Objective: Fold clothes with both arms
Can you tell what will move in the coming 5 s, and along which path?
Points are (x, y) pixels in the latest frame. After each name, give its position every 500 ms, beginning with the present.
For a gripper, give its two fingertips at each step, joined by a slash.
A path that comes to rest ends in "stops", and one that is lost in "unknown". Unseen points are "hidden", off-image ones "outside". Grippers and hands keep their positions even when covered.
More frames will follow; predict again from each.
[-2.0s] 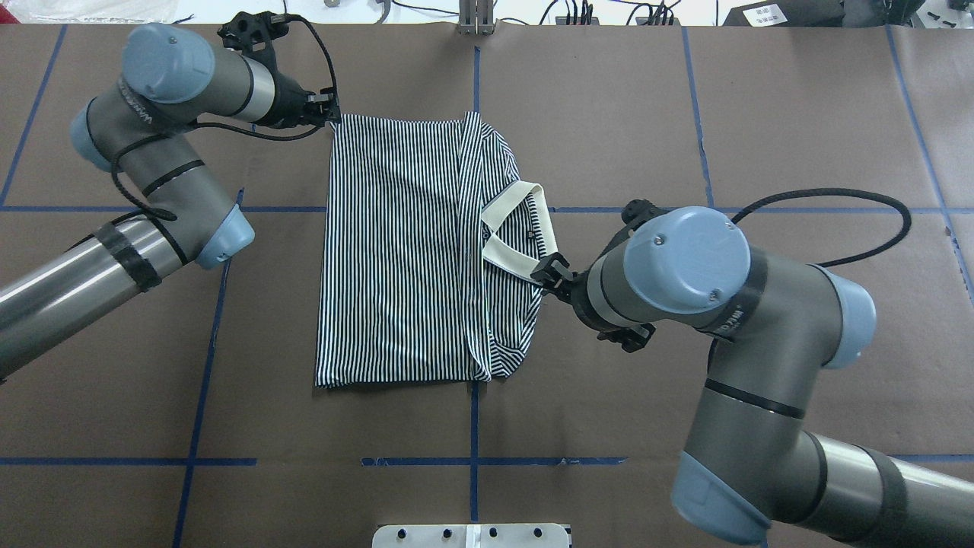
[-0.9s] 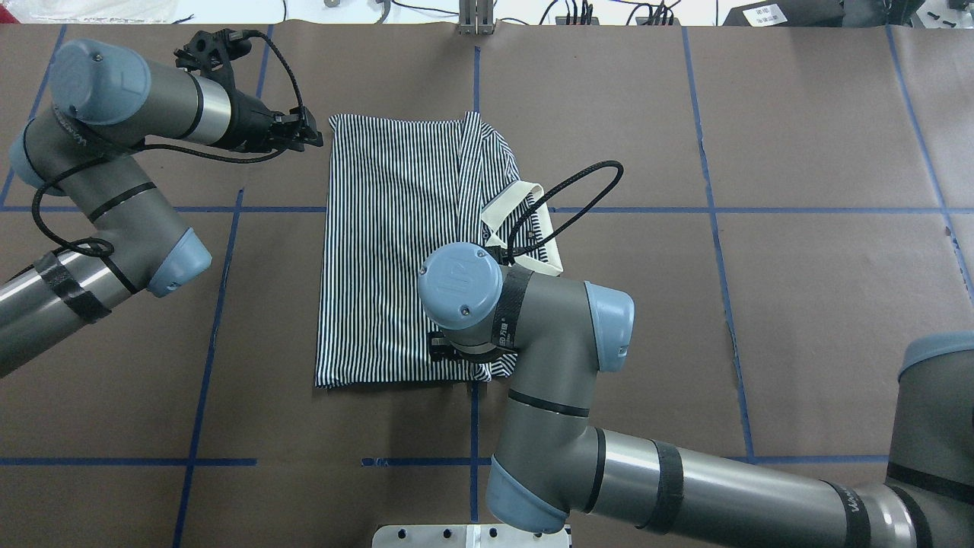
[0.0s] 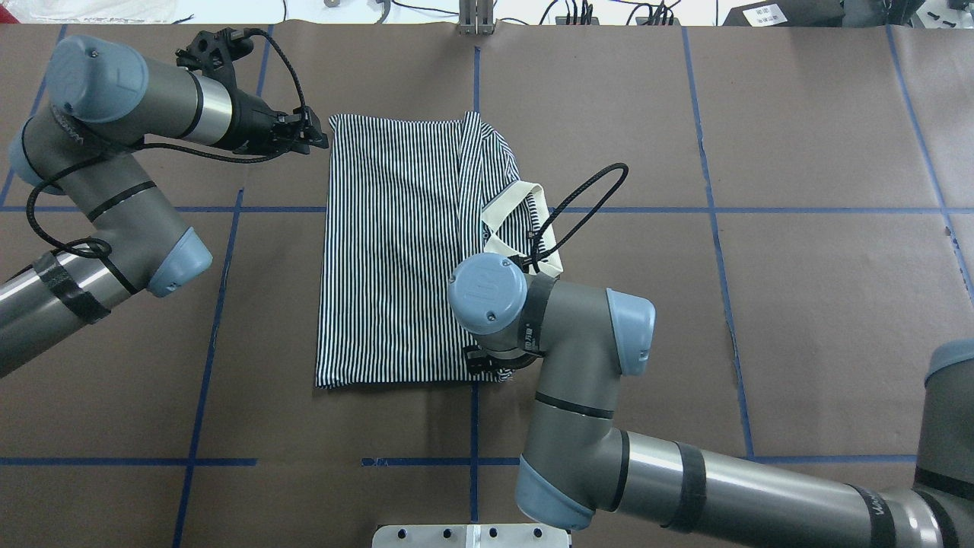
robot's right gripper: (499, 368)/(554, 354) (566, 370)/(621, 348) (500, 324)/(555, 306) (466, 303)/(520, 288) (484, 290)/(536, 275) (540, 267)/(591, 249) (530, 228)/(583, 212) (478, 207)/(531, 198) (471, 215)/(522, 207) (491, 206)/(541, 196) (539, 180)/(589, 167)

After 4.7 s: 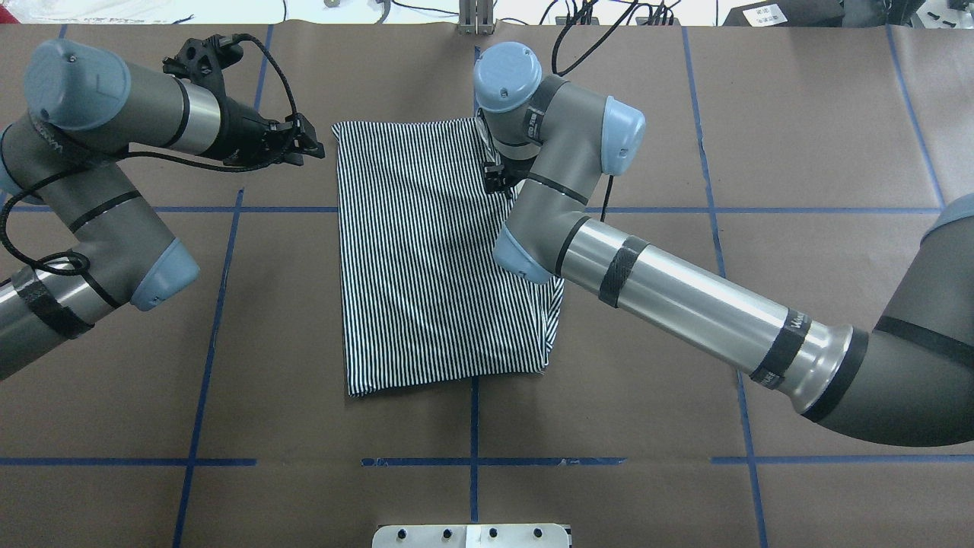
striped shirt with white collar: (443, 253) (443, 253) (443, 253) (443, 253) (443, 253) (444, 253) (446, 254) (446, 257) (451, 273) (455, 280) (455, 281)
robot's left gripper: (304, 160)/(324, 153) (300, 164)/(320, 157) (300, 164)/(320, 157) (300, 165)/(320, 157) (300, 164)/(320, 157) (300, 164)/(320, 157) (300, 164)/(319, 156) (301, 164)/(321, 156) (312, 243)/(333, 230) (335, 370)/(358, 353) (343, 415)/(365, 399)
robot's right gripper: (511, 196)/(561, 184) (534, 172)/(585, 159) (514, 212)/(570, 219) (516, 297)/(557, 318) (515, 326)/(554, 350) (521, 333)/(555, 354) (539, 347)/(544, 350) (538, 349)/(540, 351) (537, 372)/(539, 373) (538, 382)/(541, 384) (537, 384)/(539, 385)

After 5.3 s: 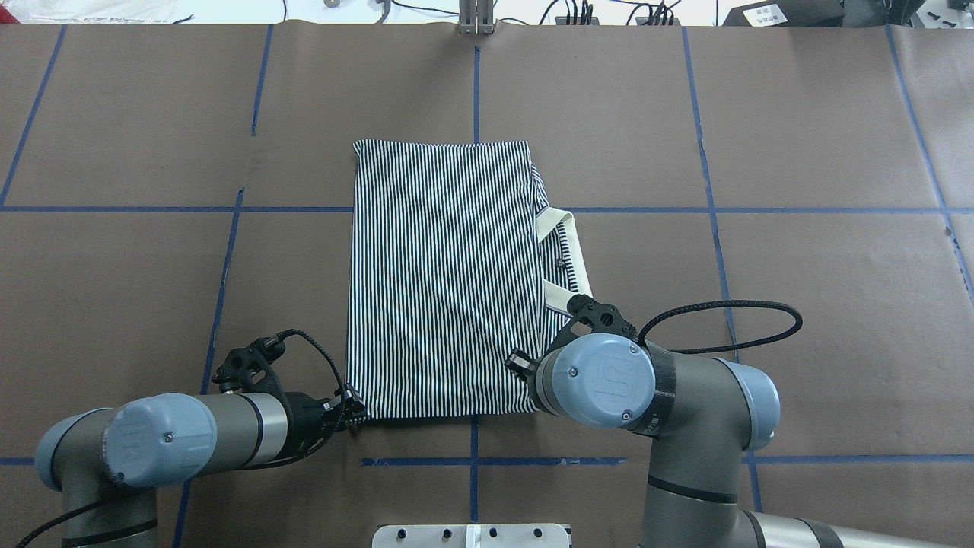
striped shirt with white collar: (455, 282) (456, 283) (460, 293) (463, 288) (464, 258) (462, 244) stops
robot's left gripper: (345, 423)/(366, 408) (354, 418)/(355, 417) (363, 416)/(364, 415) (381, 343)/(382, 342) (367, 278)/(368, 278) (357, 242)/(358, 242) (347, 170)/(350, 168) (319, 127)/(340, 117) (339, 148)/(356, 140) (426, 194)/(427, 194) (445, 211)/(445, 211)
robot's right gripper: (538, 384)/(540, 386) (538, 386)/(541, 387) (538, 395)/(541, 397) (555, 335)/(557, 337) (534, 243)/(536, 246) (528, 204)/(530, 206) (512, 158)/(520, 165) (511, 99)/(548, 133) (525, 104)/(567, 142) (533, 112)/(575, 149) (534, 112)/(576, 149)

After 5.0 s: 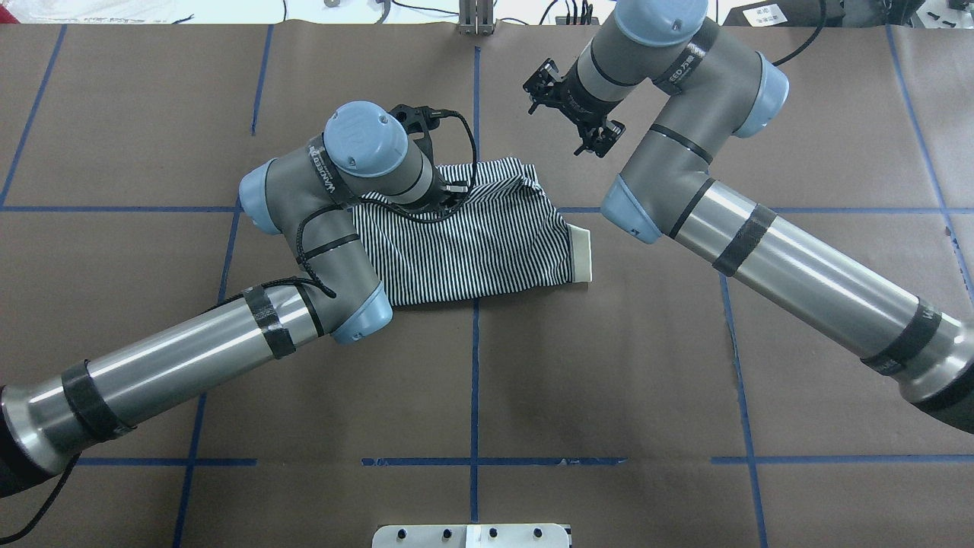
robot's left gripper: (444, 211)/(445, 211) (430, 186)/(430, 186) (402, 125)/(403, 125) (391, 118)/(391, 118) (391, 118)/(392, 118) (389, 120)/(390, 120) (377, 133)/(378, 133) (404, 205)/(404, 205) (403, 223)/(404, 223) (391, 177)/(391, 177) (369, 127)/(369, 127)
robot's right gripper: (534, 112)/(576, 149) (533, 114)/(575, 152) (521, 127)/(563, 164) (497, 175)/(539, 206) (506, 212)/(515, 218) (514, 177)/(514, 177) (520, 127)/(520, 127) (547, 81)/(547, 81) (570, 80)/(570, 80) (584, 91)/(584, 91) (593, 104)/(593, 104)

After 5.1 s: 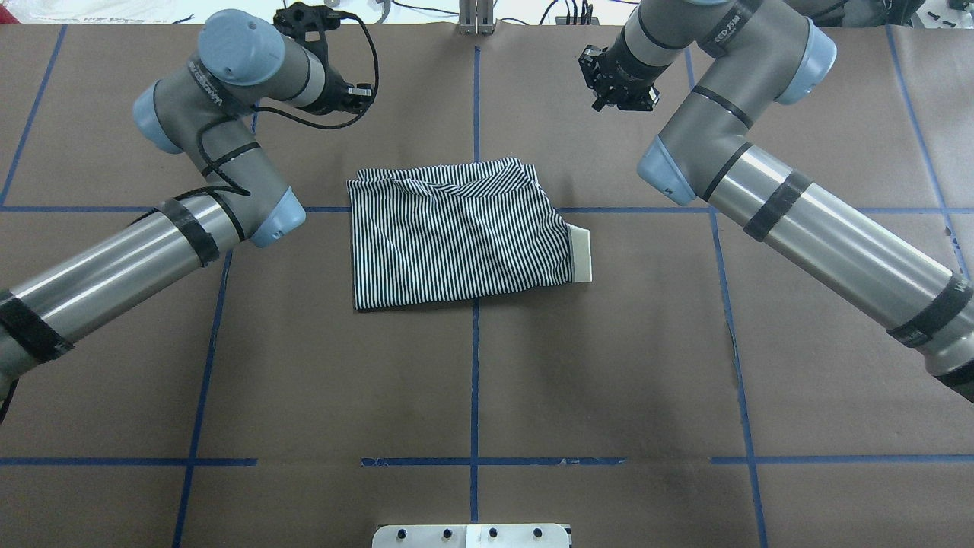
robot's left gripper: (356, 111)/(356, 111) (233, 98)/(234, 98) (64, 100)/(65, 100) outside outside outside outside outside outside outside outside
robot's right gripper: (599, 105)/(599, 105) (712, 94)/(712, 94) (905, 106)/(905, 106) outside outside outside outside outside outside outside outside

